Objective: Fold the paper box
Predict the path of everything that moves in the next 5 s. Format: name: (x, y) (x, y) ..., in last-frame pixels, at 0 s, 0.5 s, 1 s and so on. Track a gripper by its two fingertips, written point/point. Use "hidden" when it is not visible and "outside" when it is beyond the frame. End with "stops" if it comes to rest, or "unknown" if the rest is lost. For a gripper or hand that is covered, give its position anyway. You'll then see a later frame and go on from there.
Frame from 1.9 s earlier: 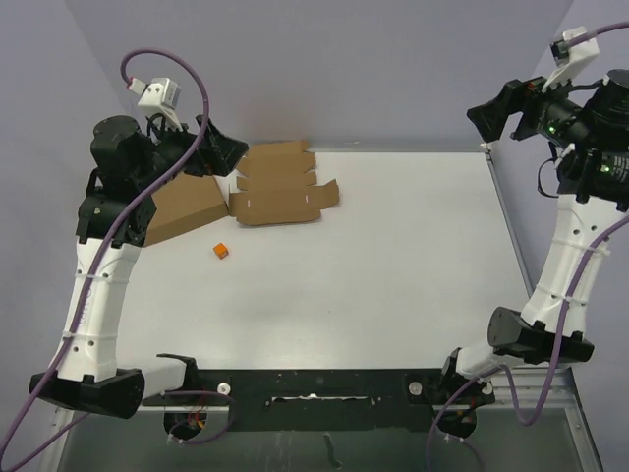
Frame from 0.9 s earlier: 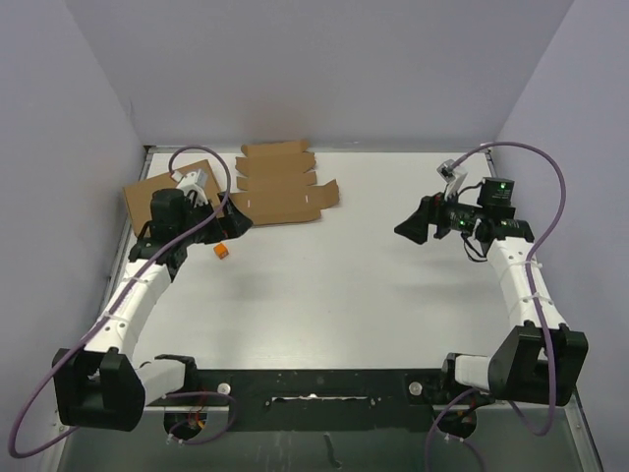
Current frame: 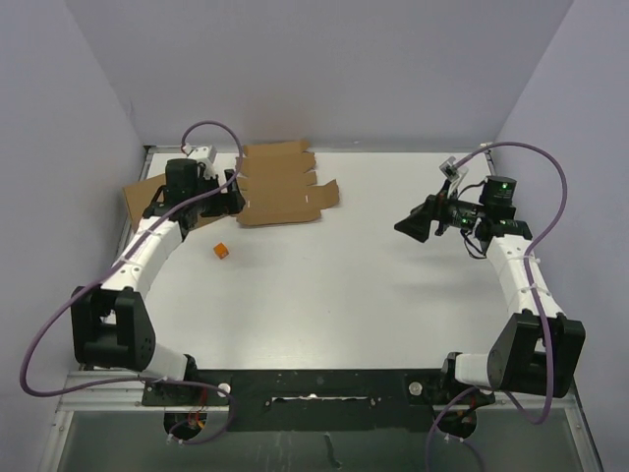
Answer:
flat brown cardboard box blank: (281, 185) (281, 185) (281, 185) (285, 188) (291, 193) (297, 197) (309, 226) (317, 245) (325, 248) (331, 252) (332, 250)
robot's left gripper: (213, 204)/(244, 201) (225, 158)/(242, 158) (226, 169)/(242, 166) (233, 174)/(243, 171) (242, 166)/(244, 165) (255, 174)/(257, 173) (278, 196)/(279, 196) (276, 221)/(278, 221) (283, 224)/(284, 224) (290, 228)/(292, 228) (290, 229)/(292, 229)
robot's right gripper: (395, 226)/(410, 211) (391, 229)/(407, 216) (388, 233)/(404, 219) (388, 233)/(405, 219) (389, 233)/(406, 219) (385, 231)/(400, 220) (388, 228)/(402, 218) (386, 236)/(399, 223) (368, 249)/(379, 239) (361, 253)/(367, 248) (362, 251)/(363, 250)

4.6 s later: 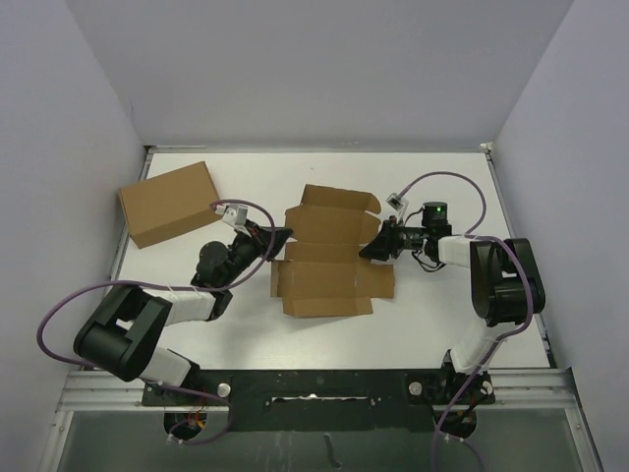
flat brown cardboard box blank: (331, 253) (332, 249) (332, 245) (332, 245) (333, 246) (333, 247) (332, 248) (332, 250) (332, 259) (323, 252) (320, 244)
robot's left gripper: (290, 228)/(292, 229) (289, 229)/(291, 230) (253, 222)/(273, 226) (246, 220)/(267, 225) (256, 208)/(271, 215) (285, 198)/(296, 209) (291, 200)/(299, 207) (301, 207)/(302, 208) (299, 216)/(300, 217) (281, 226)/(282, 227) (275, 227)/(277, 228)
robot's right gripper: (360, 253)/(364, 249) (363, 251)/(364, 250) (366, 244)/(366, 243) (368, 247)/(368, 245) (369, 248)/(369, 246) (369, 248)/(370, 246) (369, 248)/(370, 246) (369, 249)/(369, 247) (370, 247)/(372, 242) (380, 245)/(384, 233) (371, 252)/(377, 240)

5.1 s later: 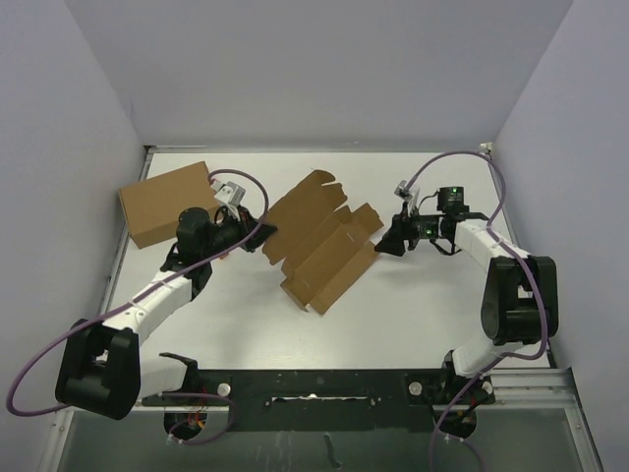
robot's right gripper: (374, 248)/(381, 239) (377, 241)/(384, 233) (399, 233)/(400, 232) (389, 243)/(390, 242) (389, 247)/(390, 246) (391, 249)/(392, 248) (378, 247)/(379, 246) (375, 250)/(377, 249) (370, 256)/(373, 256) (363, 259)/(366, 260) (362, 262)/(366, 263)

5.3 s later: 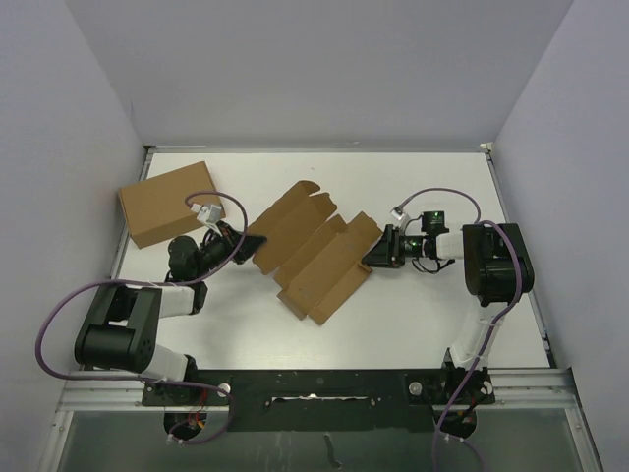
flat brown cardboard box blank: (314, 252) (310, 252) (309, 247) (310, 243) (311, 235) (311, 228) (317, 237) stops
robot's right gripper: (362, 261)/(366, 264) (356, 264)/(360, 268) (354, 263)/(357, 266) (356, 261)/(357, 262) (367, 241)/(373, 241) (406, 228)/(414, 191) (374, 209)/(374, 203) (366, 216)/(365, 211) (362, 229)/(360, 219) (355, 229)/(354, 214) (353, 228)/(351, 216)

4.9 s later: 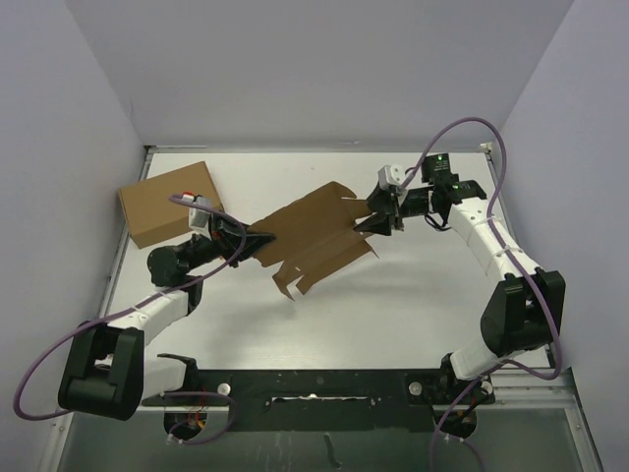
flat brown cardboard box blank: (317, 237) (320, 240) (324, 243) (326, 244) (327, 246) (327, 246) (323, 245) (318, 245) (315, 248) (310, 245) (306, 242)
robot's right gripper: (353, 228)/(351, 215) (351, 230)/(349, 223) (350, 235)/(350, 232) (354, 236)/(353, 233) (354, 238)/(353, 235) (354, 239)/(353, 236) (355, 239)/(354, 235) (376, 237)/(374, 213) (382, 242)/(385, 221) (383, 235)/(389, 217) (371, 245)/(376, 230)

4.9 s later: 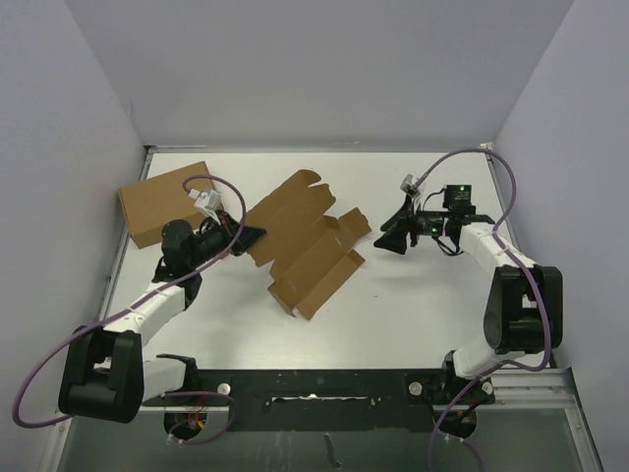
flat brown cardboard box blank: (306, 243) (307, 240) (327, 228) (339, 211) (344, 205) (343, 202) (344, 201) (347, 202) (352, 209) (356, 213) (359, 215)
robot's left gripper: (264, 229)/(265, 229) (266, 228)/(267, 228) (292, 222)/(294, 222) (310, 215)/(312, 215) (315, 212)/(316, 212) (324, 215)/(325, 215) (326, 217)/(327, 217) (326, 218)/(327, 218) (333, 220)/(333, 219) (339, 224)/(339, 223) (338, 226)/(339, 225)
robot's right gripper: (374, 243)/(380, 229) (360, 248)/(364, 233) (348, 229)/(354, 228) (347, 224)/(351, 230) (347, 219)/(350, 224) (346, 218)/(349, 223) (350, 221)/(350, 222) (354, 220)/(354, 222) (375, 210)/(377, 215) (378, 214)/(379, 217) (379, 215)/(380, 216)

